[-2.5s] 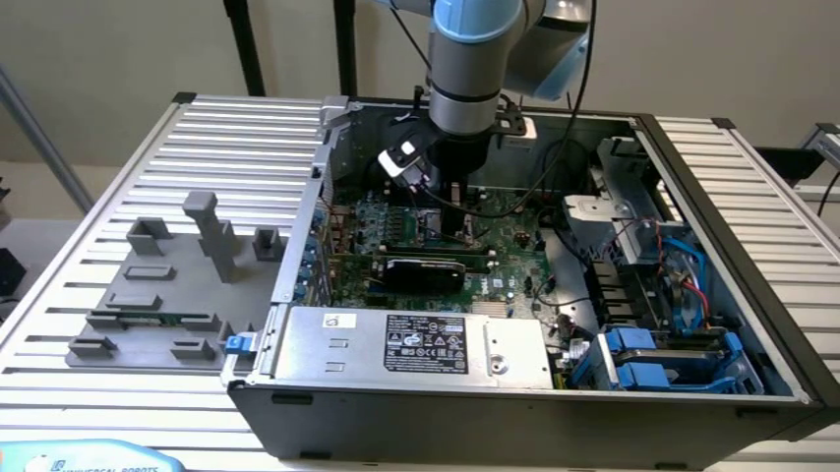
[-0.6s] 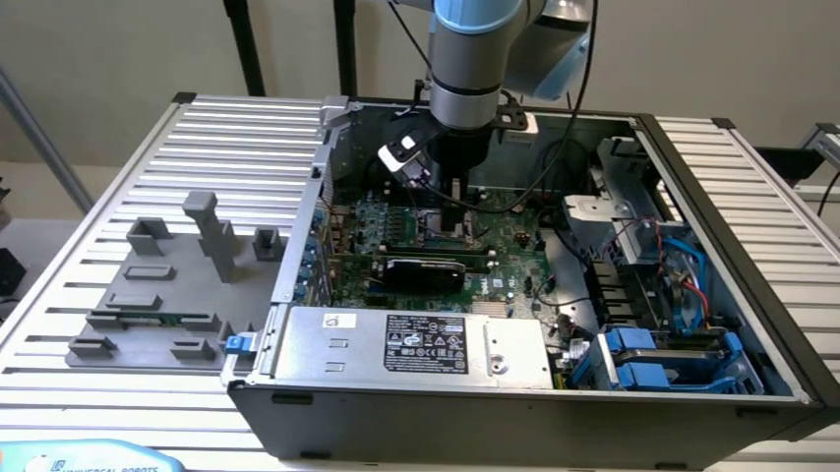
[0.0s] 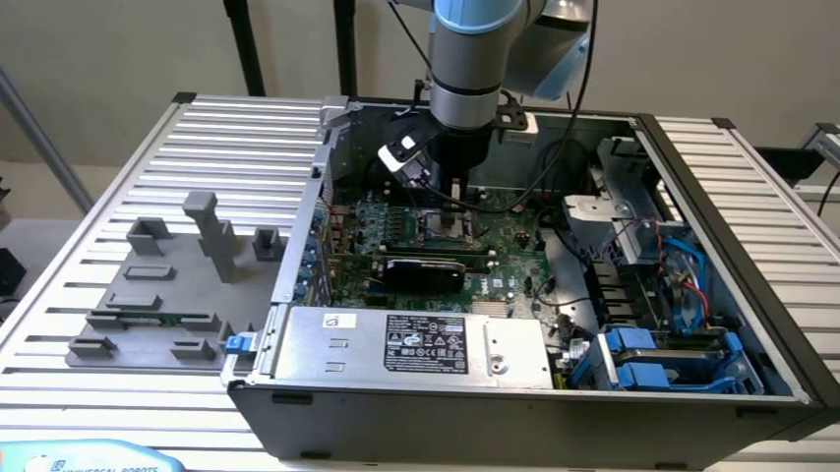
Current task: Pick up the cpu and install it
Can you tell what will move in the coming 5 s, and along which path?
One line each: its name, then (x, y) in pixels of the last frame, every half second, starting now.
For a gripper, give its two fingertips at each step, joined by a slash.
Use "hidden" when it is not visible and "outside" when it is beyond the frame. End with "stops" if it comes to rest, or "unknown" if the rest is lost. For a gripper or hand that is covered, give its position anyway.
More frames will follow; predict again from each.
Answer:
gripper: (446, 230)/(446, 221) (446, 225)/(446, 225) (446, 225)/(446, 225) (446, 225)/(446, 225) (446, 225)/(446, 225) (448, 226)/(448, 225) (454, 221)/(454, 221) (467, 212)/(467, 212) (484, 203)/(484, 203) (501, 196)/(501, 196) (516, 197)/(516, 197)

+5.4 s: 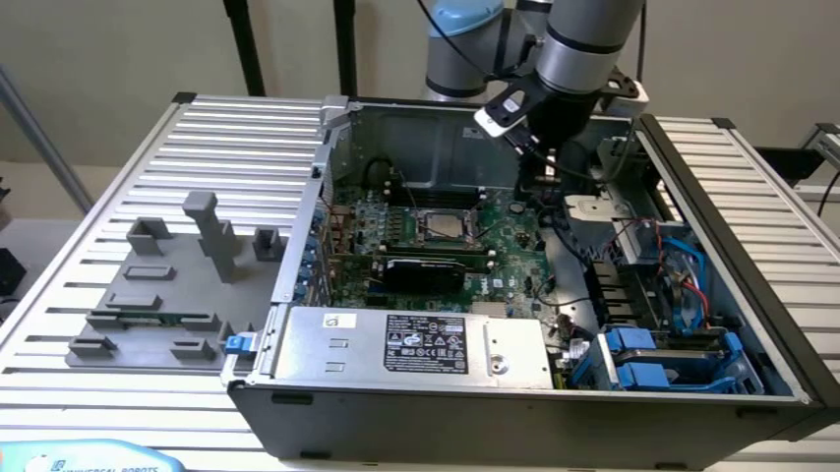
metal CPU socket load plate: (476, 214) (476, 214) (476, 214) (476, 214) (475, 214) (470, 213) (460, 216) (448, 223) stops
gripper: (520, 201)/(520, 201) (518, 206)/(518, 206) (517, 211)/(517, 211) (513, 212)/(513, 212) (500, 210)/(500, 210) (486, 208)/(486, 208) (471, 207)/(471, 207) (457, 206)/(457, 206) (443, 206)/(443, 205) (429, 207)/(429, 207) (424, 212)/(424, 211)

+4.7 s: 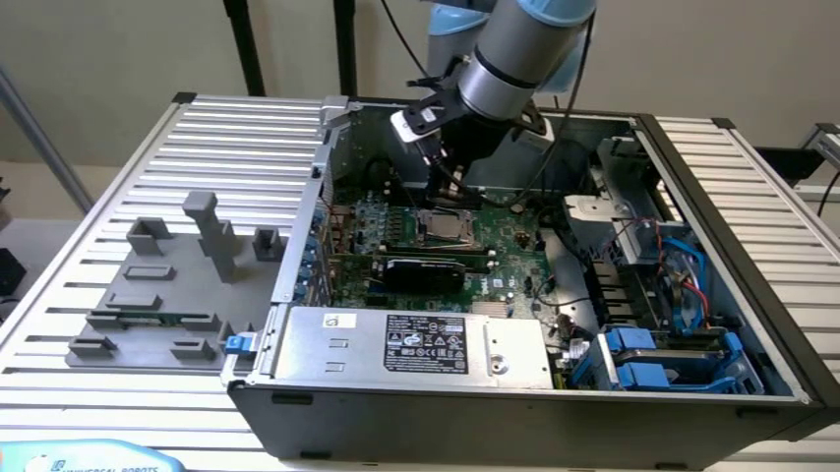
gripper: (426, 209)/(426, 209) (424, 213)/(424, 213) (421, 218)/(421, 218) (419, 222)/(420, 222) (418, 227)/(418, 226) (417, 229)/(417, 229) (417, 225)/(417, 224) (414, 214)/(414, 214) (402, 210)/(402, 209) (388, 209)/(388, 209) (378, 208)/(378, 208)

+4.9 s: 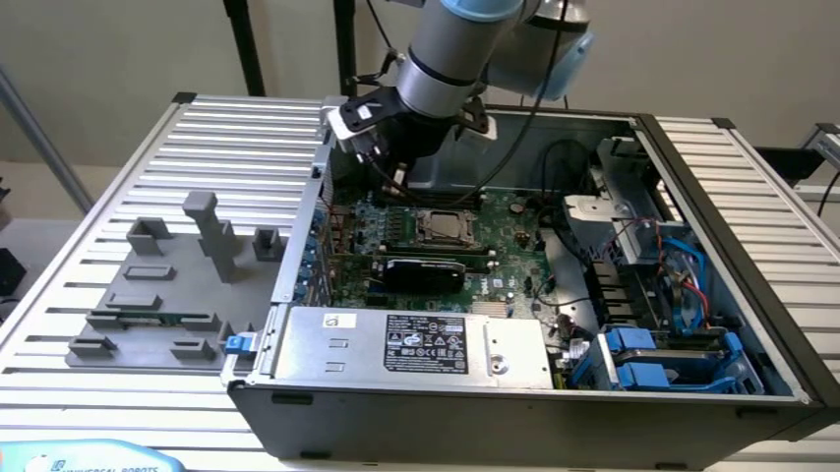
gripper: (379, 208)/(379, 208) (378, 206)/(378, 206) (379, 202)/(379, 202) (380, 198)/(380, 198) (382, 196)/(382, 196) (383, 194)/(383, 194) (385, 191)/(385, 191) (386, 185)/(386, 185) stops

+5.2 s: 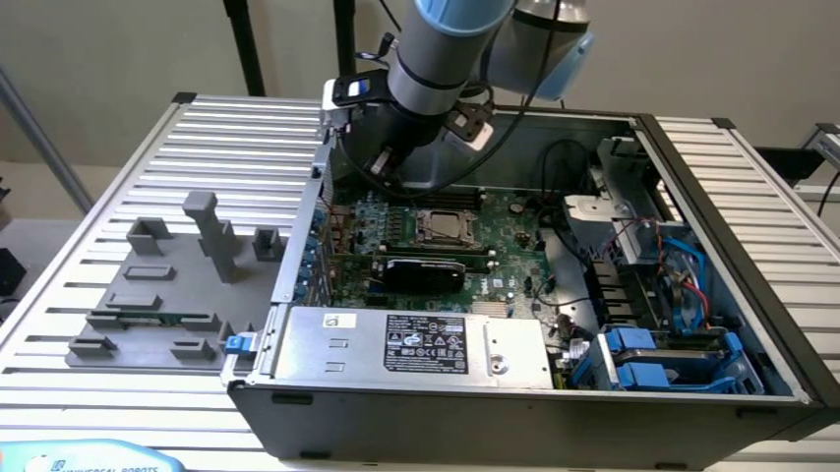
thin metal socket lever: (409, 195) (411, 195) (413, 194) (414, 193) (416, 193) (423, 193) (427, 194) stops
gripper: (385, 181)/(385, 181) (386, 180)/(386, 180) (389, 180)/(389, 180) (394, 181)/(394, 181) (402, 181)/(402, 181) (414, 182)/(415, 181) (428, 182)/(429, 182) (429, 183)/(429, 183) (426, 187)/(427, 187) (424, 190)/(424, 190) (423, 193)/(424, 193)

